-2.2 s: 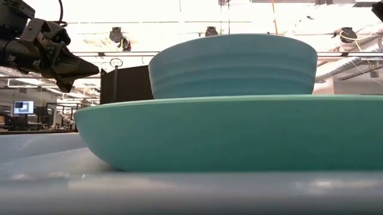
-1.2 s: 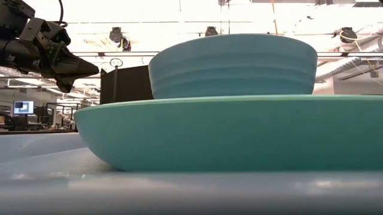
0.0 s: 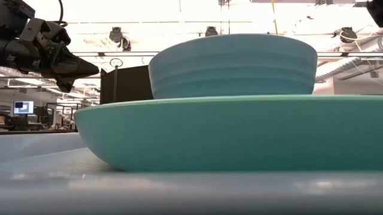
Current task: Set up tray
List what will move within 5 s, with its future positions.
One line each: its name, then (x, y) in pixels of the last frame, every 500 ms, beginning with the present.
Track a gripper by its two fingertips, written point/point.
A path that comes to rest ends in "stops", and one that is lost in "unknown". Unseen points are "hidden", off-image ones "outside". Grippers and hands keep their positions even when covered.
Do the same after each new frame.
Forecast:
pink cup: hidden (382, 73) (359, 80) (340, 89) (329, 97) (330, 102) stops
robot's right gripper: outside outside (360, 66)/(360, 66) (335, 81)/(335, 81) (322, 89)/(322, 89) (322, 96)/(322, 96) (320, 97)/(320, 97) (318, 96)/(321, 99) (315, 83)/(320, 89) (312, 62)/(318, 71) (322, 48)/(328, 58)

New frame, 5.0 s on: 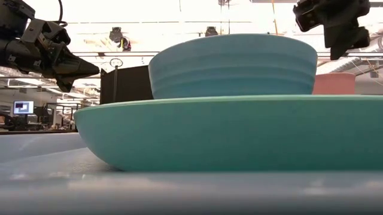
robot's right gripper: (322, 48)/(328, 58) (349, 42)/(355, 54) (375, 38)/(379, 55) outside (370, 99)/(382, 112) (363, 123)/(375, 134) (360, 112)/(366, 119) (366, 110)/(376, 121) (344, 80)/(348, 88) (382, 51)/(382, 52) (363, 99)/(363, 99)

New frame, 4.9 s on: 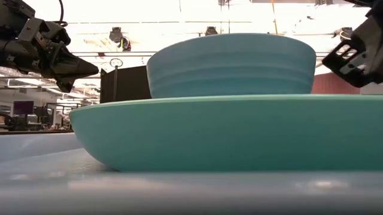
green plate: (238, 133) (238, 133) (240, 133) (252, 131) (267, 130) (279, 130) (284, 130) stops
blue ribbed bowl: (231, 79) (231, 79) (233, 79) (248, 77) (266, 75) (280, 73) (285, 73) stops
robot's left gripper: (97, 73)/(97, 71) (97, 73)/(96, 71) (97, 73)/(96, 71) (97, 73)/(96, 71) (97, 73)/(96, 71) (97, 73)/(96, 71) (97, 73)/(96, 71) (97, 72)/(97, 70) (101, 70)/(101, 69) (99, 79)/(103, 70) (92, 89)/(97, 90)
robot's right gripper: (361, 85)/(361, 85) (360, 124)/(360, 124) (369, 133)/(369, 133) (379, 139)/(379, 139) outside outside (372, 71)/(372, 71) outside outside outside outside/(214, 1)

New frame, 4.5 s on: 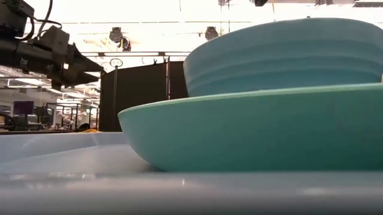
yellow cloth napkin: (91, 133) (91, 133) (91, 133) (91, 133) (91, 133) (90, 133) (88, 133) (88, 133) (86, 132) (87, 128) (86, 121)
robot's left gripper: (99, 79)/(103, 70) (92, 89)/(97, 90) (90, 112)/(95, 118) (89, 129)/(90, 136) (89, 129)/(90, 137) (94, 136)/(95, 145) (90, 139)/(92, 144) (94, 142)/(94, 143) (99, 138)/(100, 138) (106, 126)/(106, 126) (106, 115)/(106, 115)
robot's right gripper: outside outside/(214, 1) (212, 2)/(214, 12) (213, 3)/(215, 12) (213, 4)/(215, 13) stops

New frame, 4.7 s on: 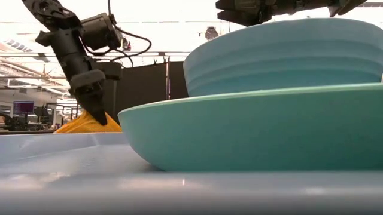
yellow cloth napkin: (89, 126) (83, 118) (78, 110) (72, 102) (62, 110) (60, 118) (61, 119) (66, 109) (66, 121) (67, 119) (68, 118)
robot's left gripper: (106, 123)/(106, 123) (111, 103)/(111, 103) (104, 93)/(104, 93) (100, 82)/(100, 81) (93, 101)/(93, 100) (88, 119)/(88, 118) (97, 116)/(96, 115) (115, 97)/(115, 95) (110, 103)/(109, 87) (113, 56)/(109, 24) (95, 121)/(92, 114)

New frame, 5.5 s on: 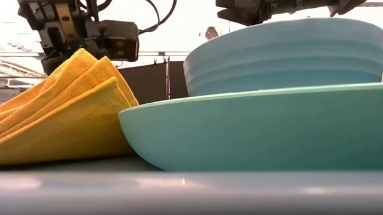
green plate: (284, 130) (290, 130) (294, 131) (294, 131) (294, 131) (293, 131) (283, 131) (279, 131) (279, 131) (278, 130) (275, 131)
blue ribbed bowl: (285, 73) (291, 72) (296, 78) (296, 78) (296, 78) (293, 78) (281, 79) (276, 79) stops
yellow cloth napkin: (68, 118) (71, 121) (90, 122) (87, 129) (87, 129) (86, 130) (82, 133) (81, 135) (78, 140) (74, 146) (71, 146)
light blue-grey tray: (191, 170) (194, 171) (199, 167) (199, 167) (199, 167) (198, 166) (194, 166) (193, 165) stops
robot's left gripper: (105, 123)/(105, 123) (97, 167)/(97, 167) (109, 168)/(109, 168) (128, 102)/(128, 101) (119, 101)/(119, 101) (116, 122)/(116, 122) (111, 114)/(111, 114) (105, 99)/(105, 99) (105, 107)/(105, 107) (91, 162)/(91, 162) (87, 146)/(87, 146)

